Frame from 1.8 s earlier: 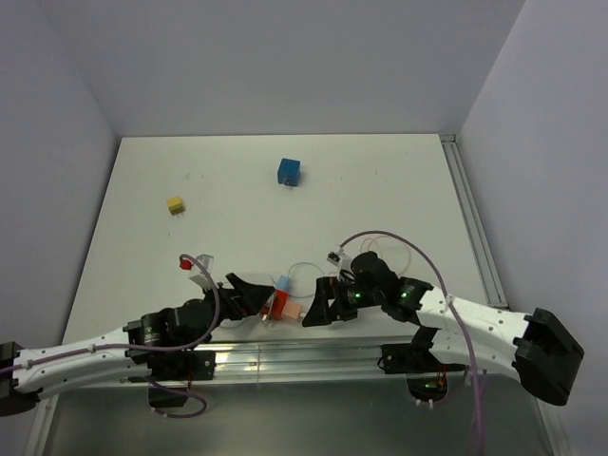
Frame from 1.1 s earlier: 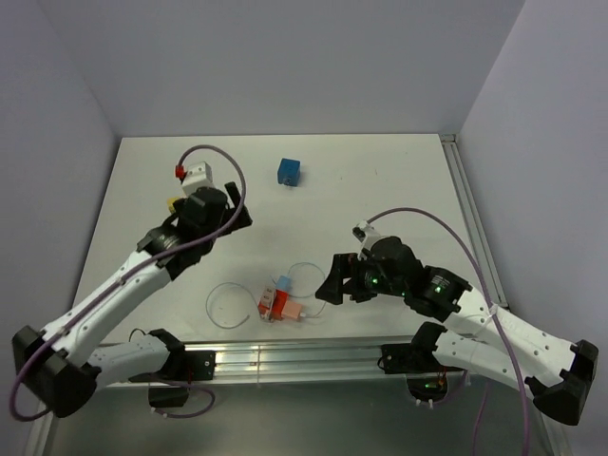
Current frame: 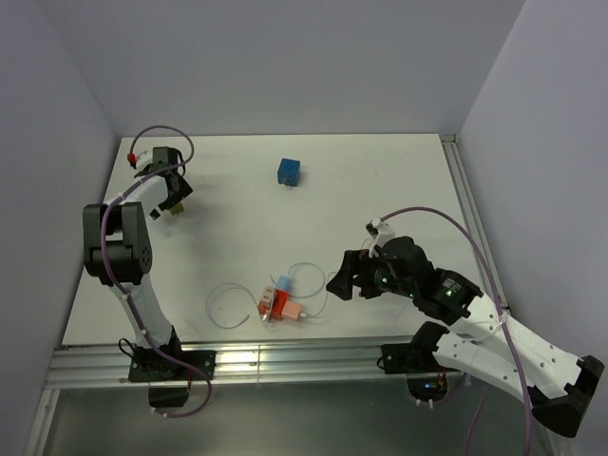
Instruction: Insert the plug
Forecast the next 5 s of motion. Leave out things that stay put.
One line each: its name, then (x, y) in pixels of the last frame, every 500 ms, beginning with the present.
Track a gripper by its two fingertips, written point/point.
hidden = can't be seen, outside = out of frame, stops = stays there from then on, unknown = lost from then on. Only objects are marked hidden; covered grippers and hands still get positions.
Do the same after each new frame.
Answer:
yellow plug: (176, 205) (172, 209) hidden (221, 209) (270, 233) (298, 259) (299, 259) (302, 262) (304, 263) (318, 271) (320, 273)
robot's left gripper: (157, 214)/(179, 198) (161, 218)/(180, 206) (172, 213)/(182, 206) (233, 202)/(245, 199) (270, 239)/(280, 244) (291, 259)/(301, 269) (295, 260)/(305, 271) (294, 266)/(304, 277) (284, 254)/(307, 274) (253, 271)/(270, 269) (239, 301)/(264, 283)
robot's right gripper: (328, 285)/(352, 281) (332, 286)/(356, 282) (332, 287)/(356, 284) (323, 288)/(348, 286) (308, 257)/(328, 258) (299, 249)/(314, 250) (301, 262)/(314, 263) (299, 268)/(304, 269) (303, 264)/(308, 265) (319, 273)/(326, 274) (317, 271)/(325, 271)

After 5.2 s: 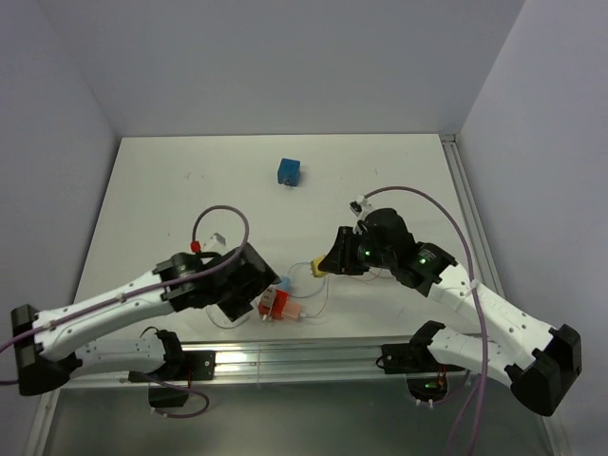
yellow plug: (320, 267) (335, 262) (338, 273) (341, 277) (341, 280) (342, 281) (342, 281) (344, 275) (346, 262) (338, 272) (335, 288)
red socket cube with chargers and cables: (278, 303) (278, 303) (278, 303) (278, 303) (278, 302) (272, 292) (273, 279) (285, 275) (300, 278) (304, 296) (300, 299)
robot's left gripper: (251, 306)/(277, 280) (263, 326)/(290, 300) (270, 320)/(294, 297) (272, 317)/(295, 296) (267, 313)/(287, 294) (259, 303)/(278, 284) (260, 281)/(278, 269) (268, 273)/(289, 272) (283, 273)/(302, 285) (290, 282)/(297, 308) (289, 282)/(294, 310)
robot's right gripper: (320, 265)/(327, 266) (336, 262)/(343, 261) (339, 273)/(345, 272) (341, 277)/(347, 275) (342, 281)/(348, 279) (342, 281)/(348, 280) (342, 282)/(348, 280) (343, 277)/(351, 276) (347, 260)/(355, 259) (339, 274)/(345, 272) (338, 288)/(341, 286)

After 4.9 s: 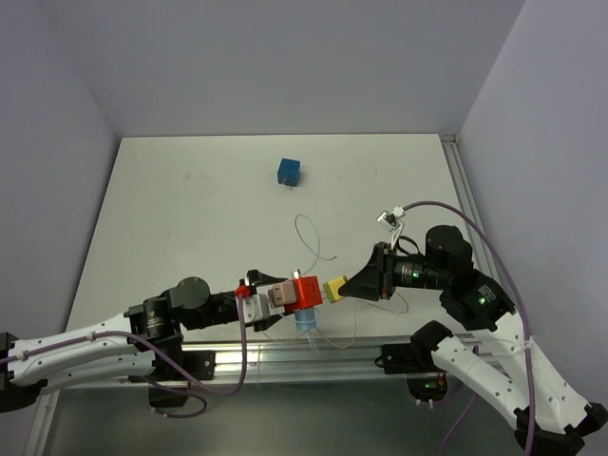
yellow plug: (335, 289) (331, 283) (327, 281) (325, 285) (320, 288) (325, 295) (338, 295) stops
red socket cube with chargers and cables: (300, 298) (299, 301) (298, 301) (298, 302) (297, 302) (302, 307) (315, 305) (310, 305) stops
robot's left gripper: (289, 281)/(294, 309) (288, 283)/(292, 311) (287, 285)/(292, 312) (287, 285)/(292, 311) (290, 287)/(296, 312) (295, 295)/(301, 318) (306, 293)/(312, 314) (301, 280)/(311, 311) (297, 270)/(309, 303) (301, 272)/(314, 304) (308, 278)/(320, 309)
robot's right gripper: (338, 288)/(341, 286) (332, 282)/(335, 281) (328, 280)/(332, 279) (327, 287)/(330, 286) (320, 289)/(324, 288) (324, 296)/(328, 296) (335, 297)/(341, 298) stops

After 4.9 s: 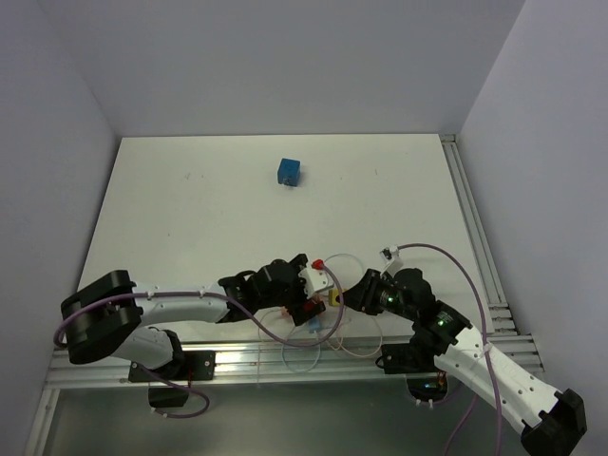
yellow plug: (338, 297) (338, 297) (339, 297) (330, 299) (322, 304) (320, 305) (319, 305) (318, 302) (319, 293) (323, 284) (331, 280)
red socket cube with chargers and cables: (307, 308) (306, 307) (301, 306) (297, 308) (296, 312) (294, 316) (293, 317) (295, 317) (297, 309) (297, 305) (298, 300)
robot's left gripper: (308, 277)/(320, 309) (313, 280)/(323, 310) (315, 285)/(321, 304) (301, 287)/(307, 308) (304, 293)/(308, 314) (301, 299)/(305, 321) (300, 299)/(304, 321) (301, 300)/(305, 322) (301, 293)/(306, 316) (298, 284)/(306, 306) (307, 270)/(316, 291)
robot's right gripper: (337, 298)/(342, 299) (337, 298)/(342, 299) (338, 299)/(344, 301) (332, 294)/(337, 295) (321, 305)/(326, 306) (321, 303)/(325, 304) (320, 305)/(324, 306) (318, 301)/(322, 302) (320, 296)/(323, 296) (325, 281)/(329, 280) (329, 283)/(335, 283)

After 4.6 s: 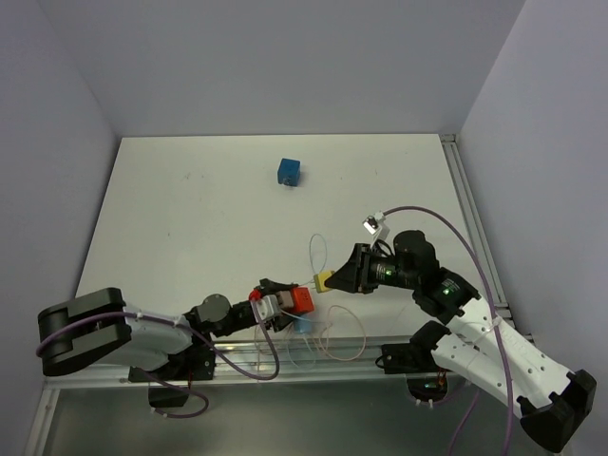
yellow plug: (324, 281) (333, 280) (343, 279) (351, 279) (353, 279) (354, 277) (353, 277) (352, 277) (350, 276) (343, 275) (335, 262)
blue socket cube: (289, 172) (289, 172) (289, 172) (289, 172) (289, 172) (289, 172) (289, 172) (289, 172) hidden (270, 207) hidden
red socket cube with chargers and cables: (297, 305) (298, 299) (299, 292) (299, 287) stops
robot's left gripper: (299, 287)/(306, 309) (310, 261)/(321, 280) (302, 267)/(315, 281) (296, 258)/(317, 280) (303, 248)/(323, 277) (273, 171)/(303, 180) (275, 169)/(303, 173) (274, 166)/(301, 171) (284, 164)/(299, 168) (258, 209)/(276, 209) (254, 252)/(279, 248)
robot's right gripper: (326, 282)/(330, 281) (332, 278)/(338, 278) (342, 280)/(348, 280) (348, 279)/(355, 280) (353, 281)/(360, 282) (354, 278)/(360, 280) (353, 279)/(359, 280) (351, 277)/(358, 278) (351, 277)/(357, 278) (342, 278)/(349, 279) (335, 264)/(343, 264)

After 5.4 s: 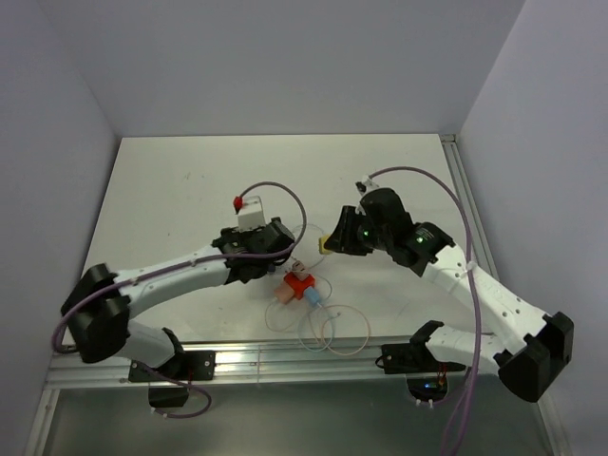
yellow plug: (327, 244) (270, 224) (262, 244) stops
robot's left gripper: (242, 251)/(275, 244) (198, 227)/(230, 211) (177, 243)/(207, 225) (173, 245)/(203, 228) (177, 247)/(207, 232) stops
robot's right gripper: (326, 244)/(335, 245) (269, 223)/(278, 223) (254, 250)/(264, 251) (258, 249)/(267, 250) stops

